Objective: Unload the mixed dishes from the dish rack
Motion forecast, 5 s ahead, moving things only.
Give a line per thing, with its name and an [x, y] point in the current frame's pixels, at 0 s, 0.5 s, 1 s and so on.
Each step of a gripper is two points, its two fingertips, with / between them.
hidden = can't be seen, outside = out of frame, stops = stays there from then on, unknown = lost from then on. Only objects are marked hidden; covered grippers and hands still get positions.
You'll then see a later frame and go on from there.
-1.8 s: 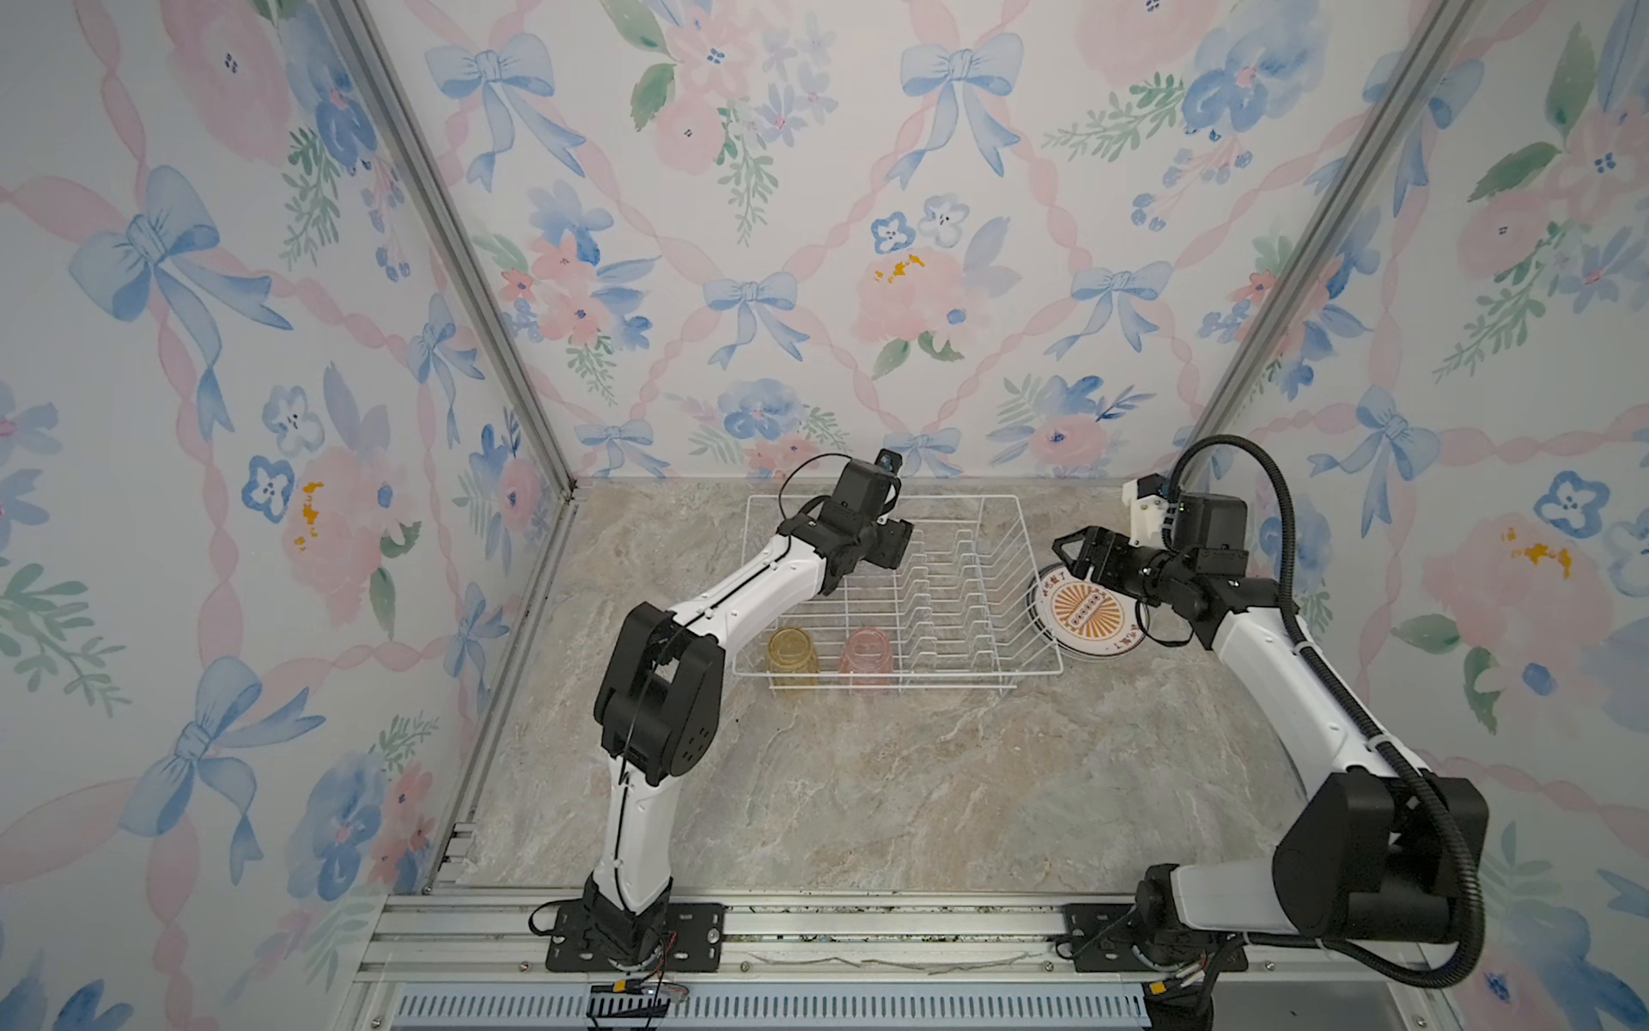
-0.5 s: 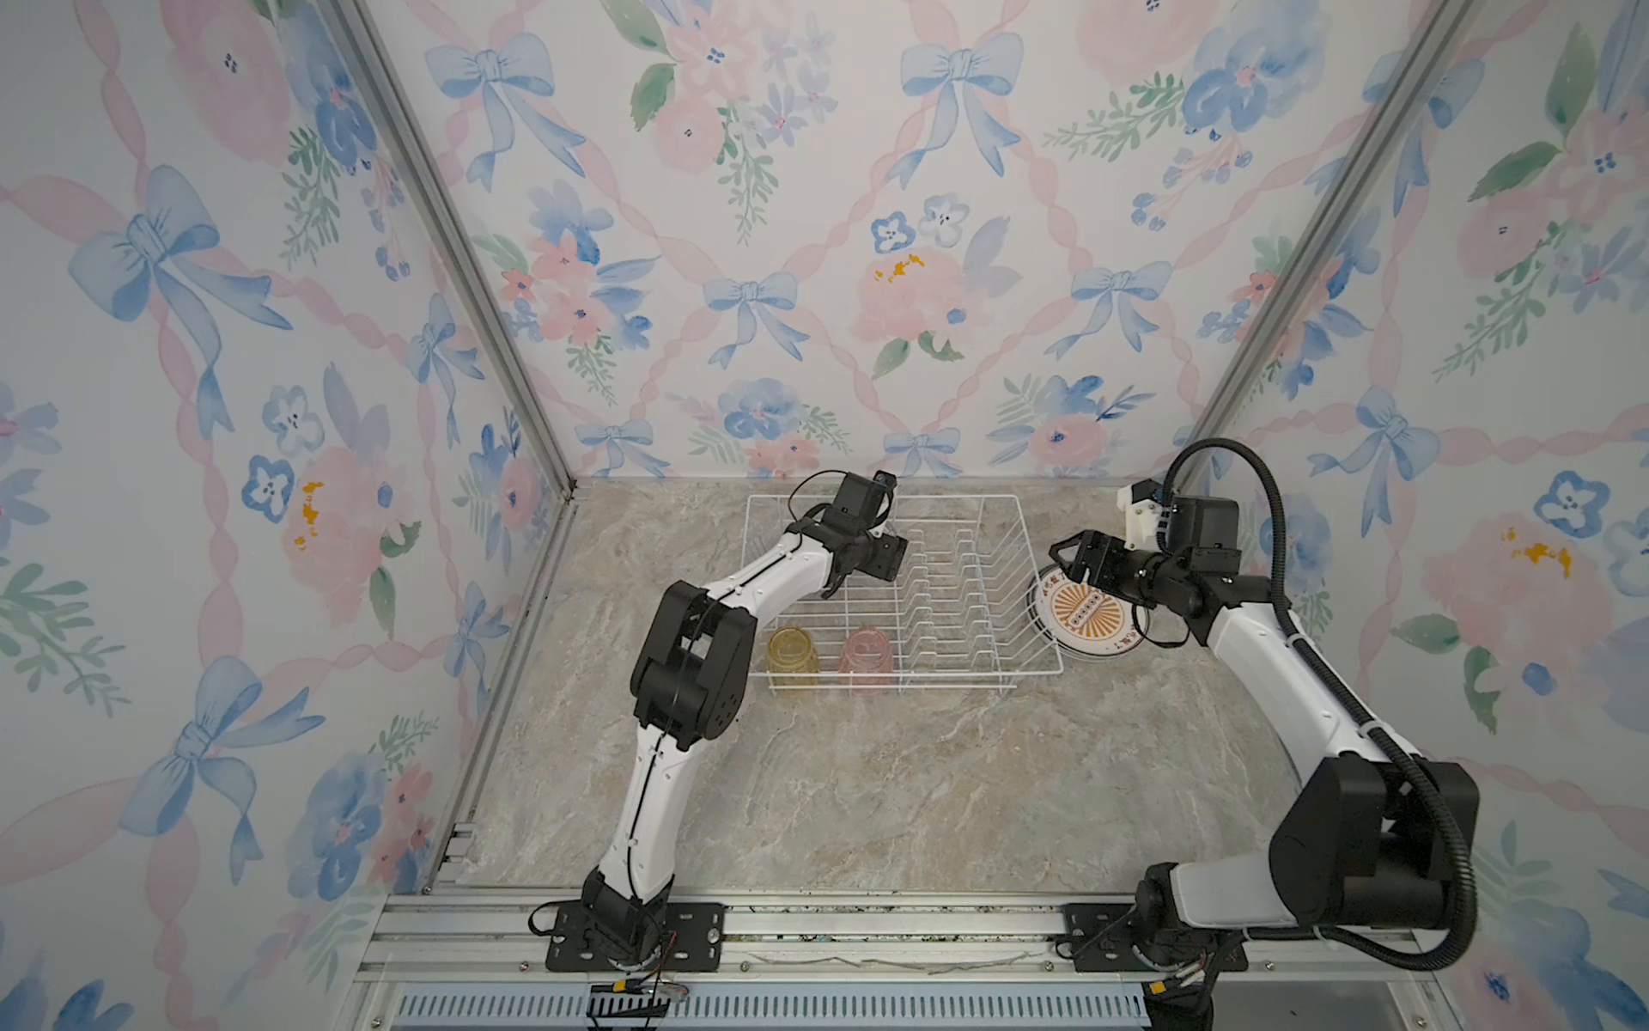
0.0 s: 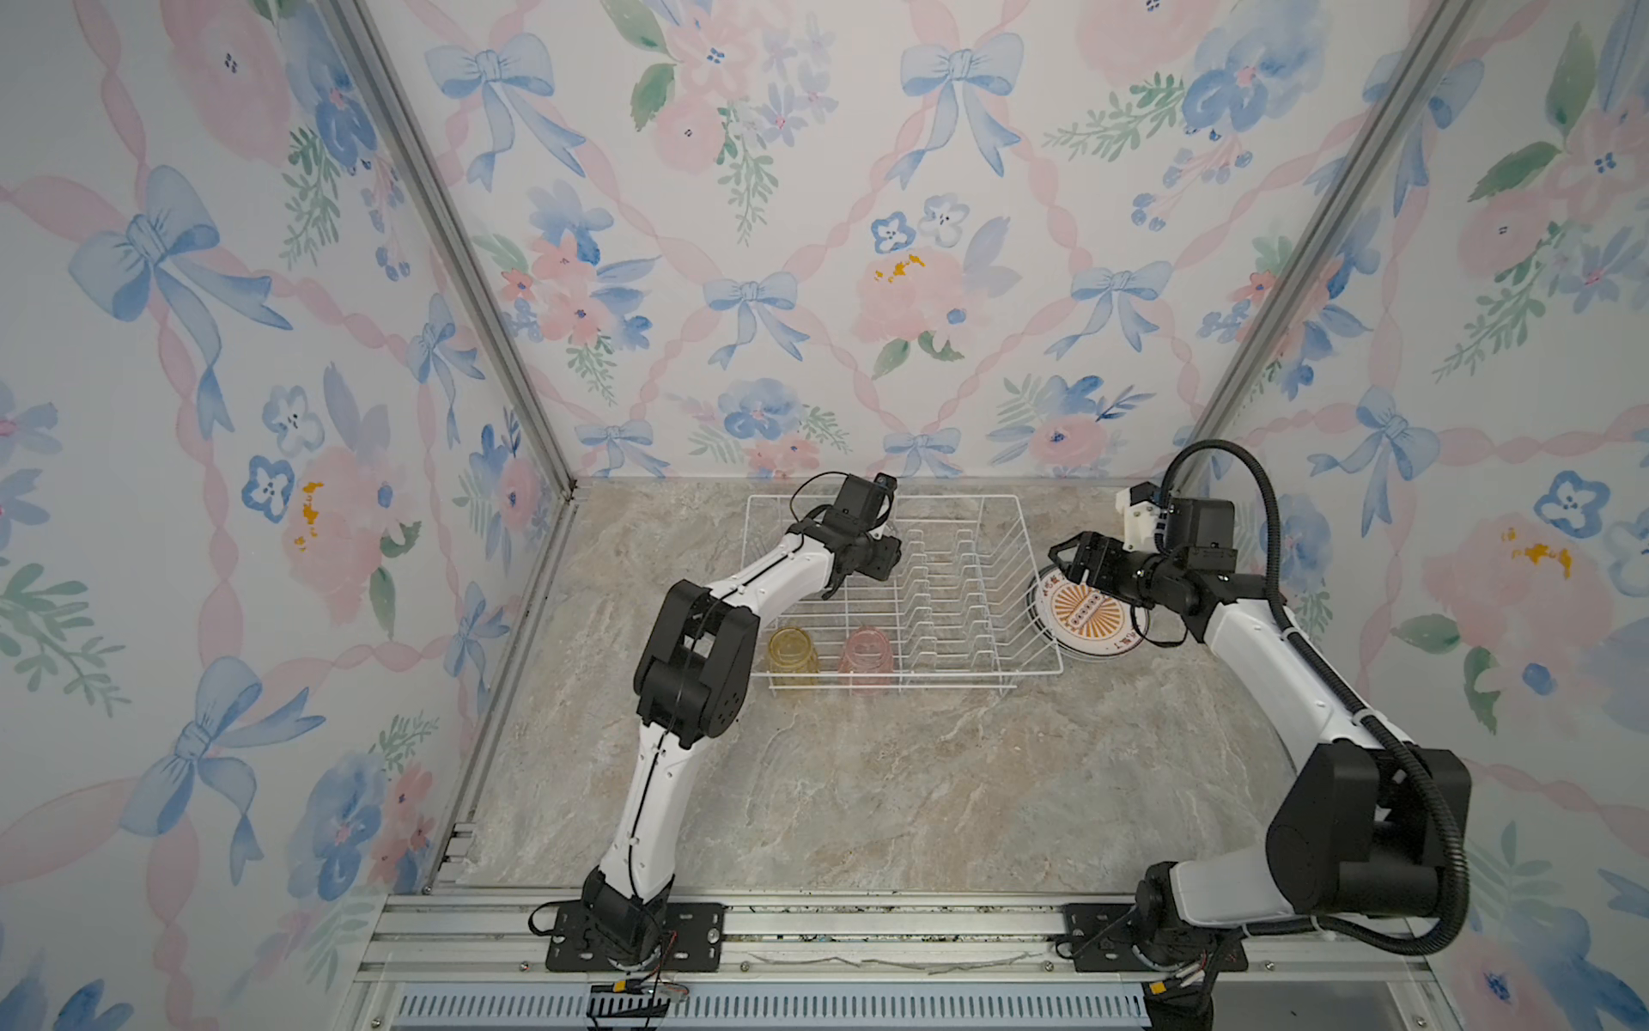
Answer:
clear glass cup: hidden hidden [891, 508] [904, 496] [921, 487] [930, 486] [930, 482] [928, 484] [943, 503] [989, 608] hidden
robot's left gripper: [862, 543]/[893, 555] [862, 531]/[893, 543] [866, 499]/[895, 510] [890, 495]/[910, 503] [909, 491]/[925, 499] [919, 496]/[934, 504] [926, 495]/[936, 501] [914, 518]/[936, 532] [821, 516]/[879, 534] [774, 557]/[837, 575] [763, 563]/[827, 580]
robot's right gripper: [1052, 552]/[1091, 568] [1035, 553]/[1070, 566] [1001, 538]/[1004, 549] [967, 530]/[960, 539] [958, 520]/[950, 527] [954, 505]/[947, 510] [951, 496]/[950, 496] [950, 491]/[949, 492] [948, 495]/[948, 496] [987, 626]/[990, 625] [1003, 749]/[1006, 747]

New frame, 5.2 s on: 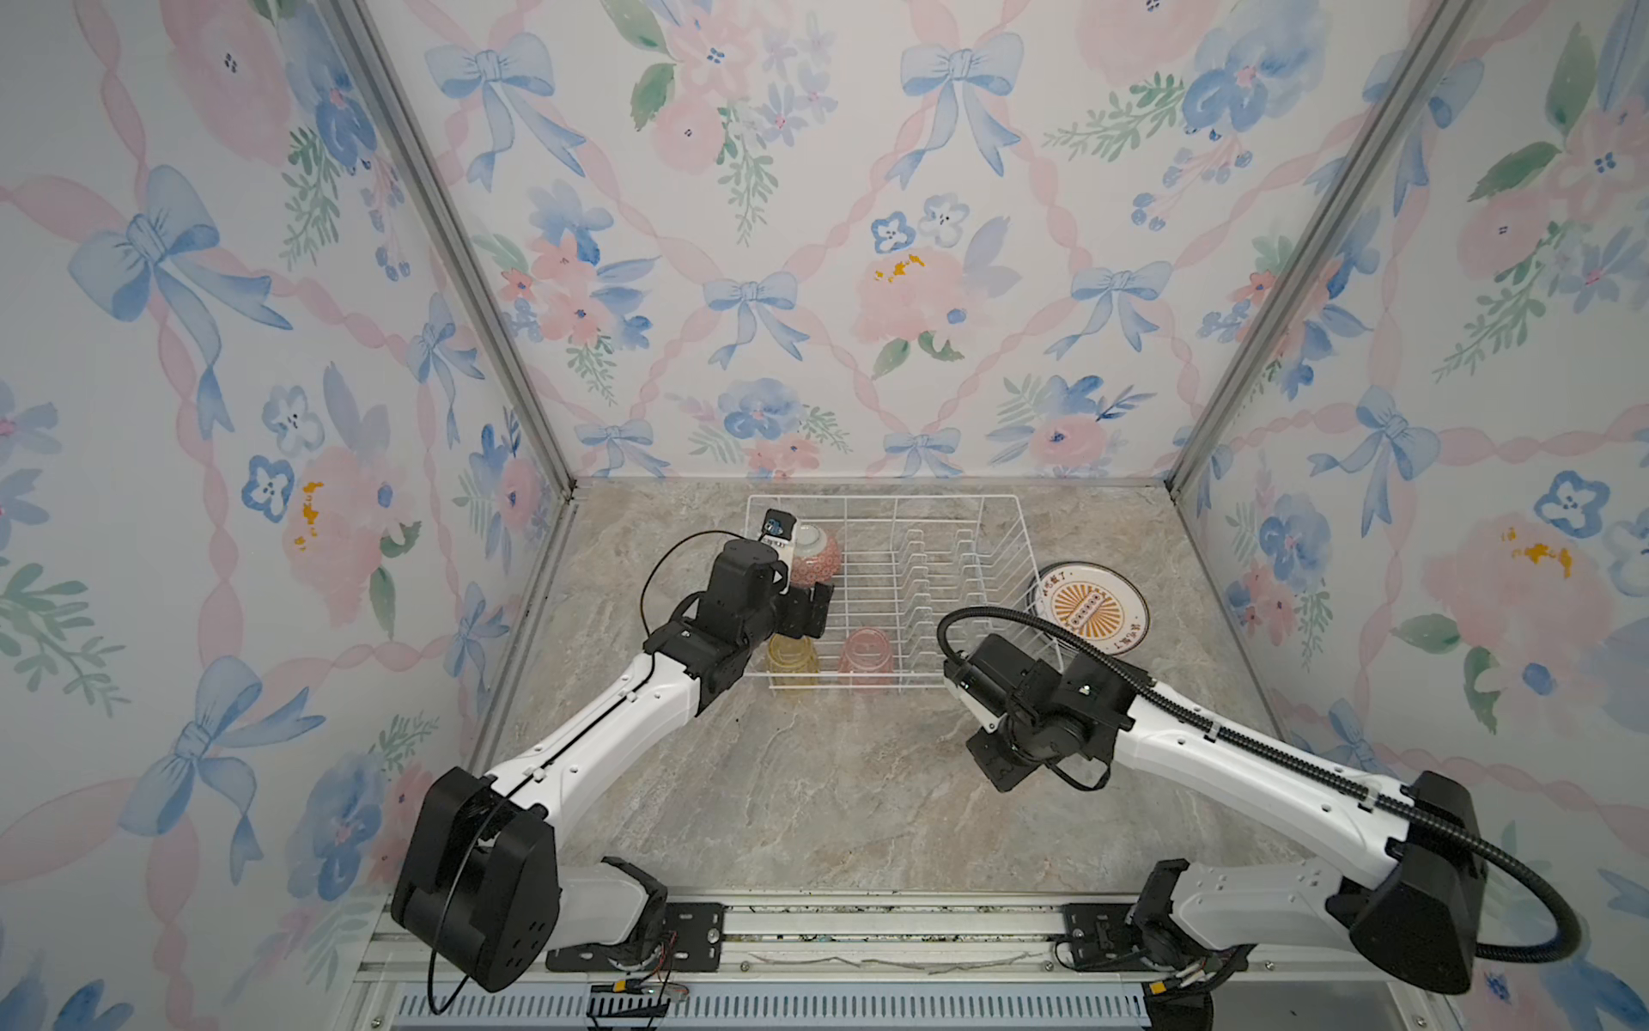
robot's left gripper: [764, 571]/[827, 587] [759, 571]/[822, 588] [762, 577]/[824, 593] [766, 580]/[828, 600] [813, 586]/[872, 618] [837, 625]/[892, 661] [845, 631]/[899, 664] [846, 627]/[900, 660] [841, 631]/[893, 662] [839, 635]/[883, 659] [836, 636]/[871, 657]
robot's right gripper: [990, 756]/[993, 754] [964, 756]/[967, 754] [959, 748]/[963, 744] [943, 751]/[971, 728] [957, 685]/[999, 659] [977, 671]/[1021, 651] [985, 668]/[1029, 650] stops

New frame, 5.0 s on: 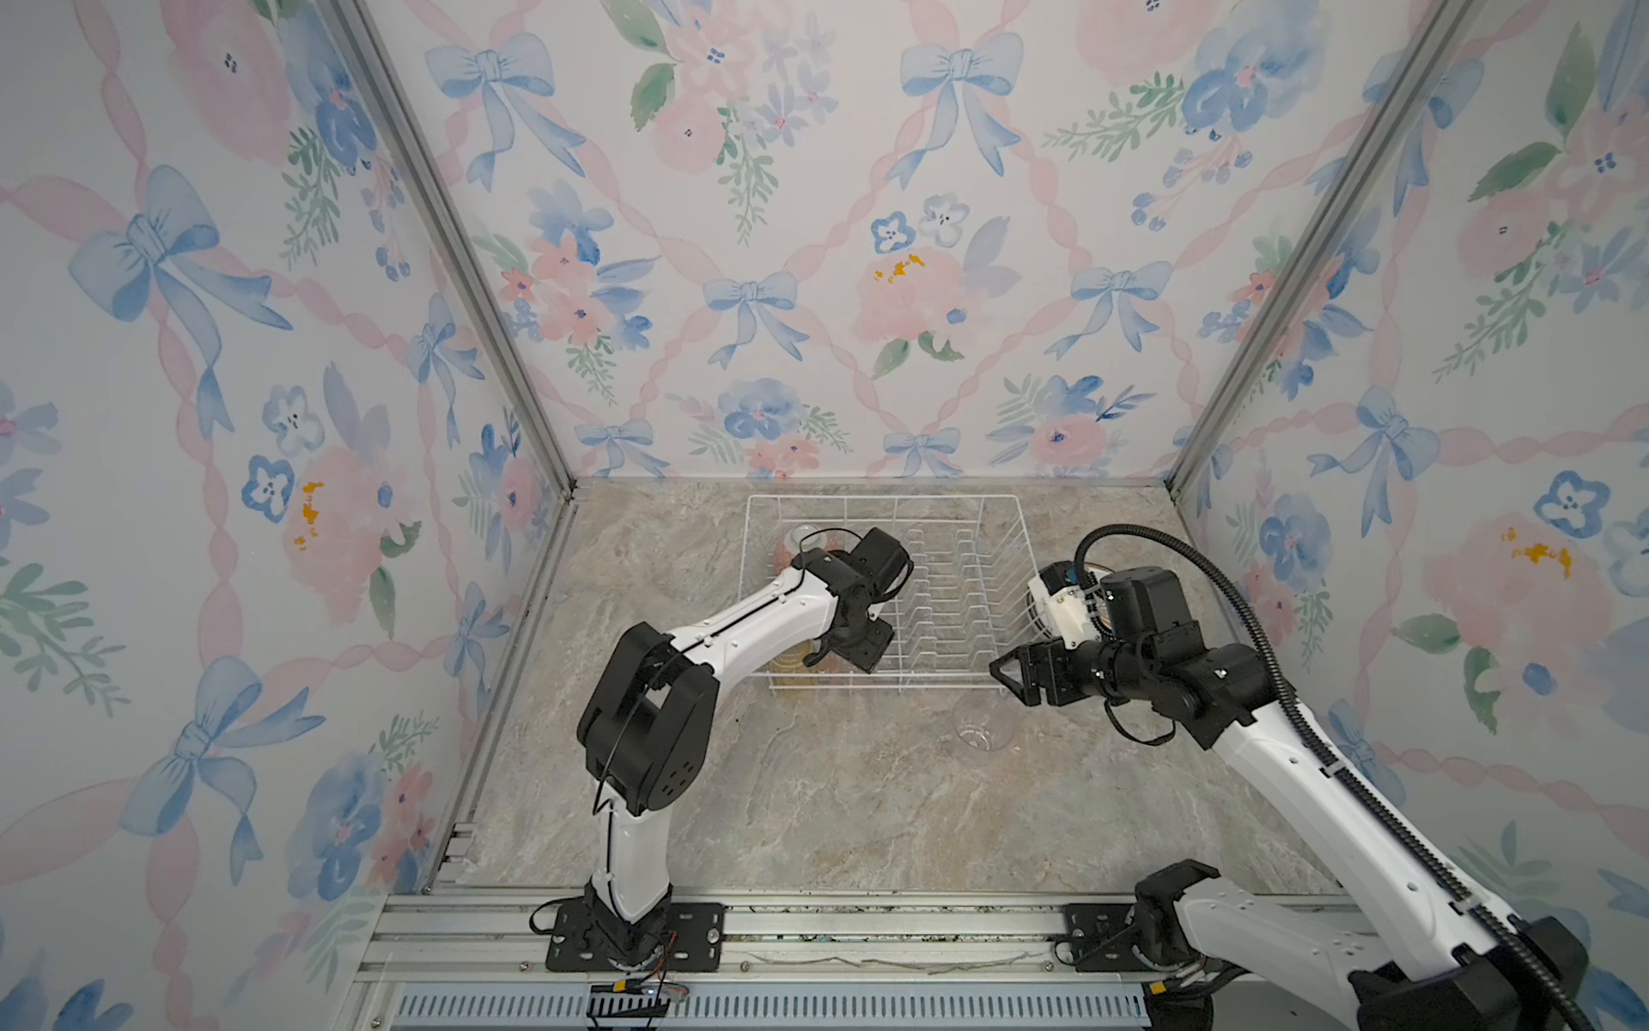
pink translucent cup: [863, 650] [858, 621] [881, 576] [907, 547] [929, 540] [951, 536] [964, 536] [969, 545] [968, 564] [922, 662] hidden
robot's left gripper: [836, 636]/[871, 657] [840, 601]/[874, 622] [854, 562]/[886, 578] [895, 540]/[921, 556] [917, 535]/[937, 552] [941, 532]/[958, 550] [954, 538]/[966, 551] [945, 541]/[960, 557] [883, 538]/[925, 562] [775, 547]/[836, 563] [738, 547]/[803, 559]
robot's right gripper: [993, 668]/[1036, 656] [979, 657]/[1019, 647] [967, 645]/[989, 641] [965, 617]/[975, 613] [961, 588]/[968, 586] [962, 577]/[967, 574] [965, 571]/[965, 570] [963, 577]/[964, 575] [969, 579]/[970, 578] [918, 701]/[920, 698] [901, 748]/[903, 745]

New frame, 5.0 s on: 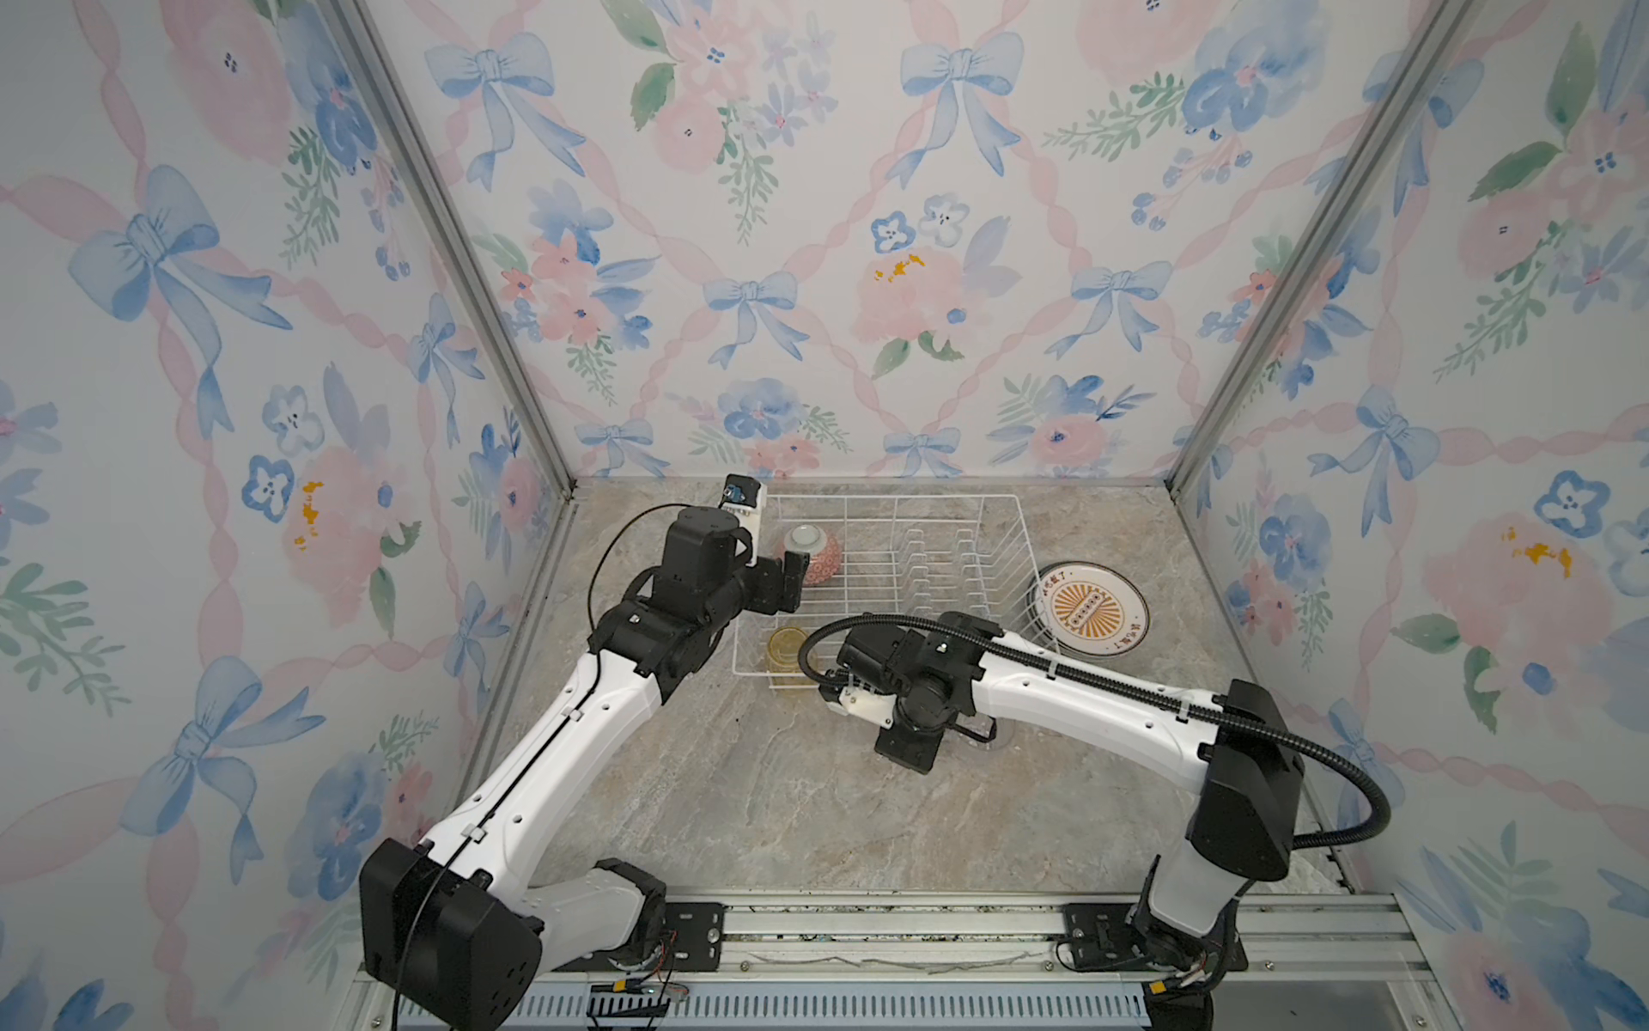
yellow translucent cup: [791, 652] [791, 652] [791, 652] [791, 652] [791, 652] [791, 652] [791, 652] [791, 652] [791, 652] [794, 645] [811, 619]
robot's left gripper: [738, 547]/[803, 559] [735, 551]/[798, 563] [740, 555]/[803, 567] [740, 558]/[803, 571] [739, 581]/[803, 594] [759, 635]/[821, 656] [765, 640]/[823, 661] [768, 640]/[822, 660] [768, 644]/[810, 662] [774, 639]/[809, 655] [793, 597]/[828, 612]
robot's right gripper: [901, 748]/[903, 745] [902, 755]/[903, 751] [909, 748]/[910, 744] [906, 753]/[913, 735] [892, 721]/[912, 681] [909, 666]/[938, 632] [924, 659]/[954, 628] stops

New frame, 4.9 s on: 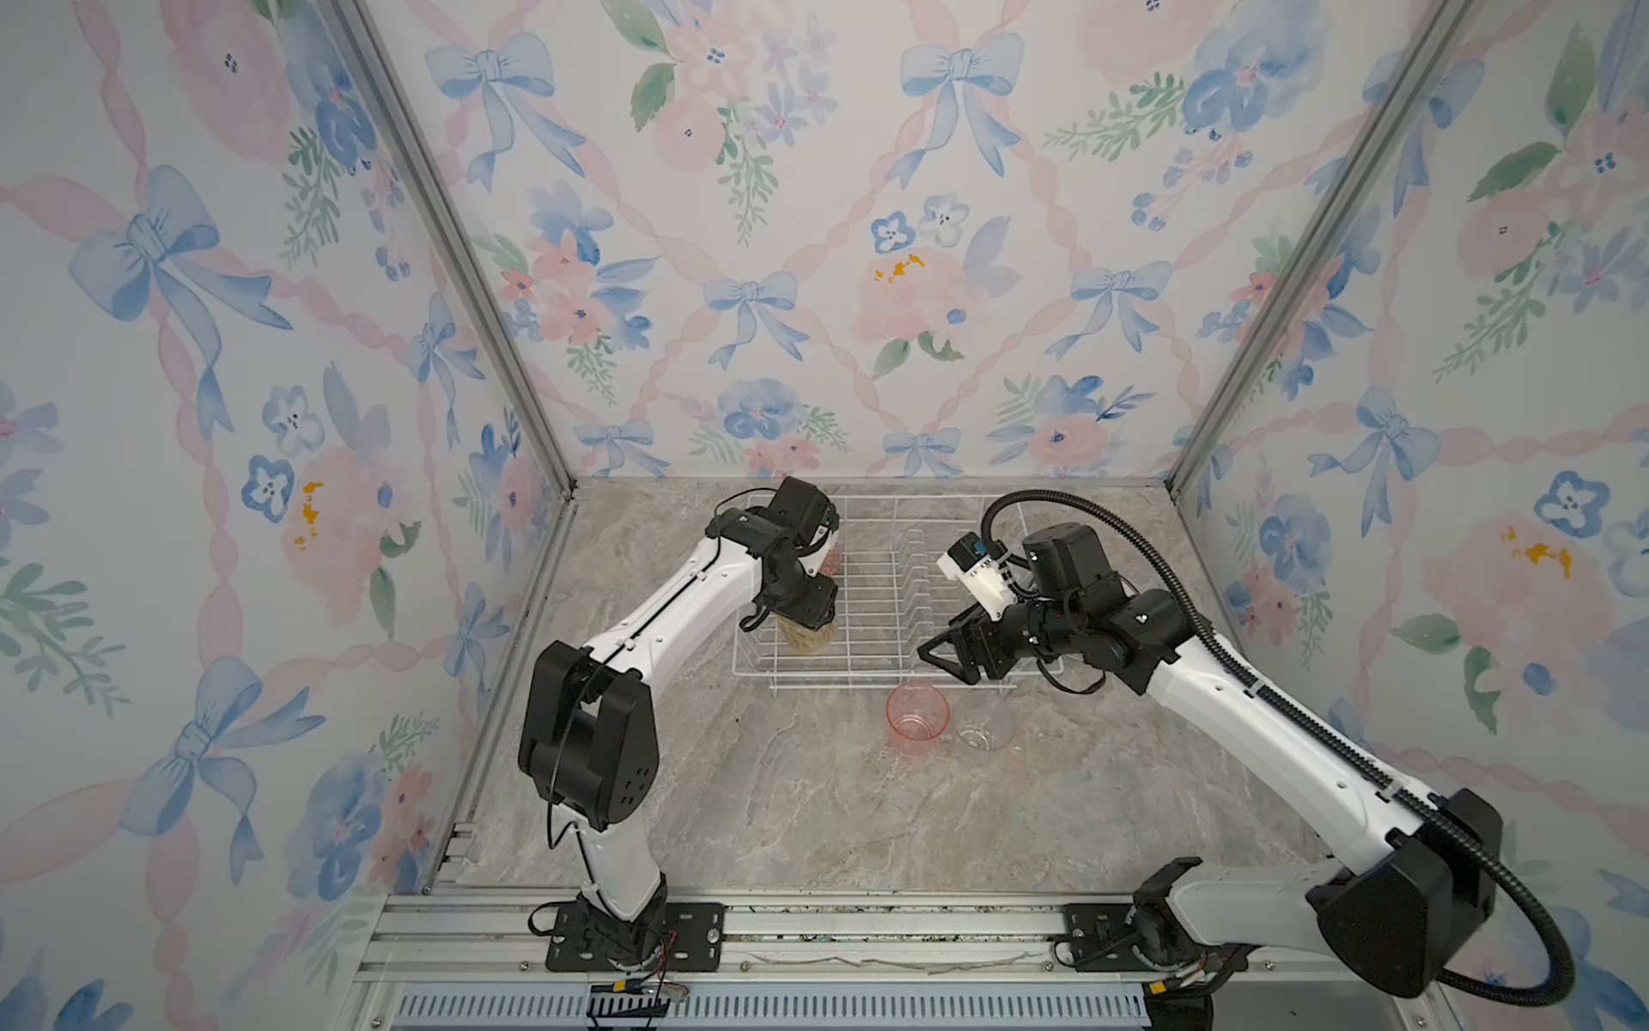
yellow translucent cup: [804, 626] [832, 599] [860, 572] [884, 557] [903, 549] [916, 549] [920, 551] [898, 590] [858, 676] hidden hidden
robot's left gripper: [788, 601]/[823, 616] [810, 579]/[842, 592] [833, 543]/[860, 555] [851, 540]/[873, 552] [882, 535]/[900, 548] [899, 543]/[909, 554] [892, 541]/[907, 555] [830, 529]/[875, 547] [733, 550]/[793, 555] [698, 556]/[759, 556] [681, 561]/[743, 558]
robot's right gripper: [922, 651]/[951, 626] [904, 639]/[922, 626] [908, 618]/[920, 611] [904, 592]/[910, 586] [905, 577]/[907, 571] [910, 569]/[909, 567] [907, 571]/[907, 569] [895, 599]/[897, 597] [852, 705]/[853, 700] [852, 758]/[852, 754] [845, 761]/[846, 757]

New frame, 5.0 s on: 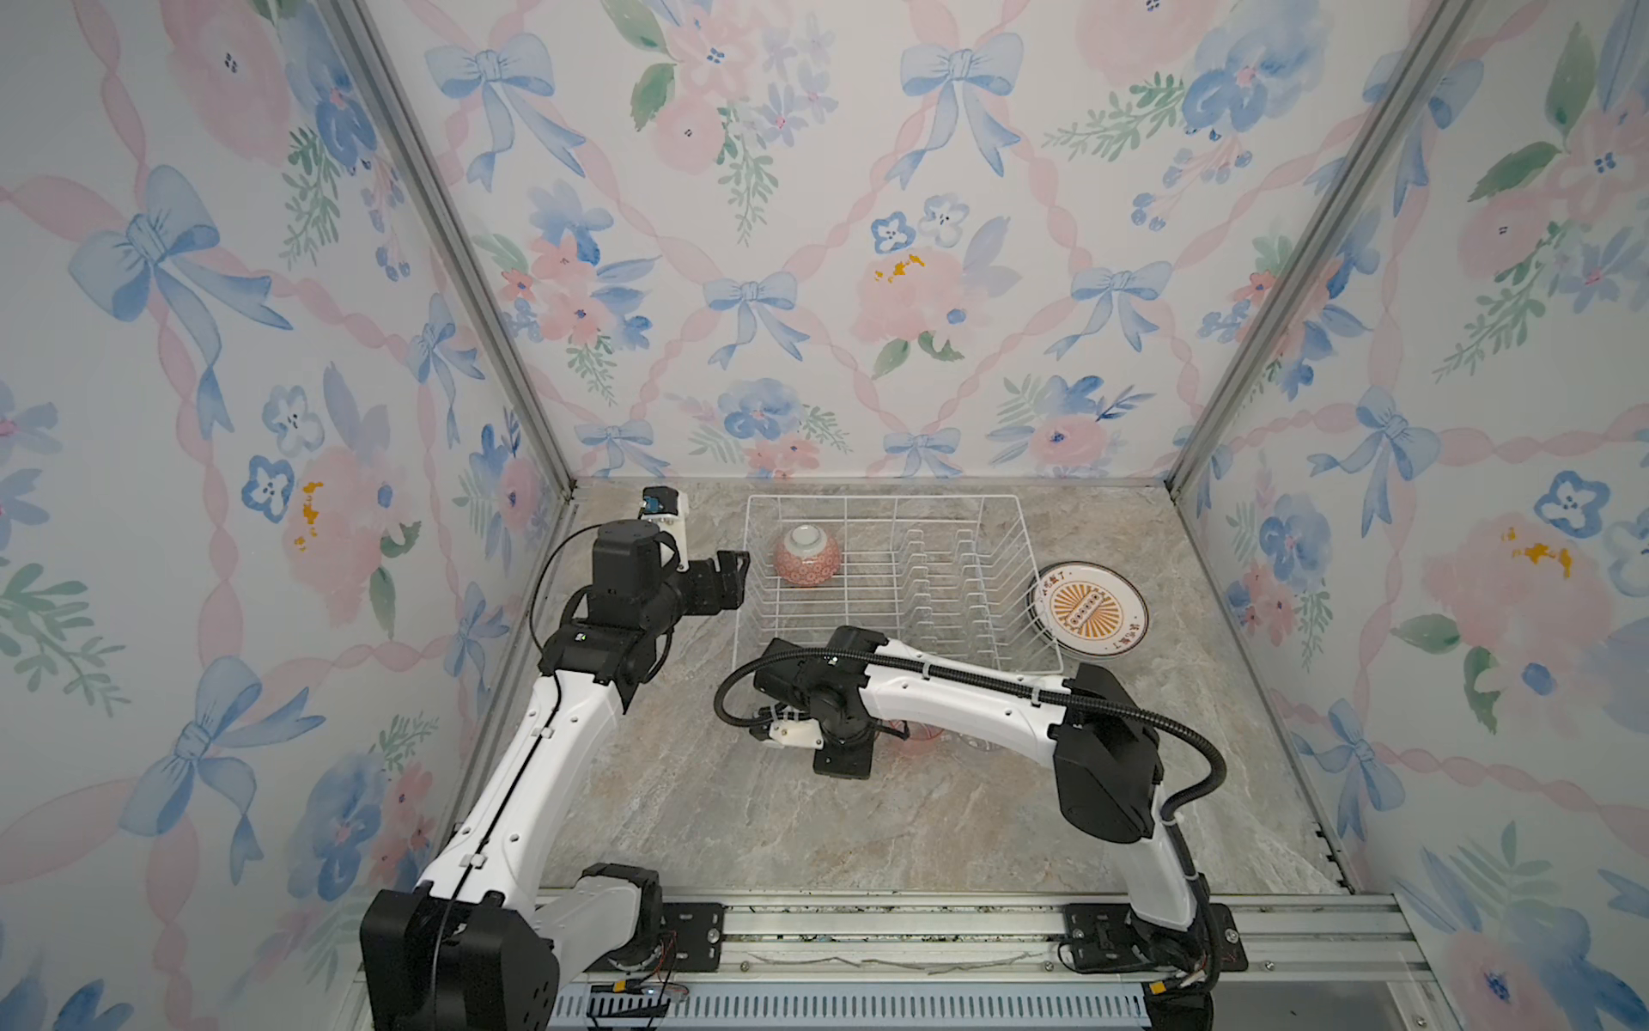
robot's left gripper: [681, 561]/[743, 558] [684, 565]/[746, 562] [691, 567]/[751, 565] [703, 574]/[761, 573] [771, 545]/[823, 555] [783, 541]/[825, 552] [786, 533]/[823, 542] [788, 532]/[822, 541] [795, 532]/[820, 537] [800, 536]/[820, 541] [804, 549]/[824, 555]
robot's right gripper: [846, 761]/[846, 757] [850, 759]/[851, 755] [846, 763]/[850, 734] [848, 710]/[861, 668] [896, 625]/[924, 593] [911, 610]/[940, 584] [914, 608]/[942, 583] [914, 606]/[943, 582] [916, 606]/[945, 582] [909, 603]/[937, 583] [883, 601]/[909, 595]

